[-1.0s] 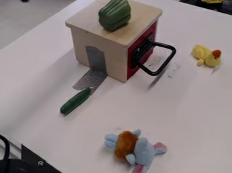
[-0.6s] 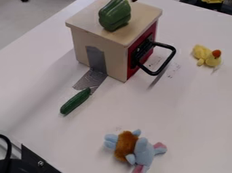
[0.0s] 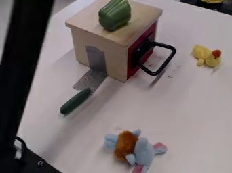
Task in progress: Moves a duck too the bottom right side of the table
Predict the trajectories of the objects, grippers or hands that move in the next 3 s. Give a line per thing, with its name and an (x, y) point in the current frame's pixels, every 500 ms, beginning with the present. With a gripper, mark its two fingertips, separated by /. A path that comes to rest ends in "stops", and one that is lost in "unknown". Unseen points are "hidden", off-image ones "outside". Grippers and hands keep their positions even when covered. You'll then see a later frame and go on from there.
yellow plush duck: (207, 56) (207, 56) (207, 56) (203, 58) (199, 45) (183, 27) (145, 59)
black robot gripper: outside (202, 37)/(217, 50) (202, 49)/(219, 62) (198, 56)/(210, 65) (194, 47)/(203, 53) (177, 29)/(188, 36) (140, 61)/(150, 69)

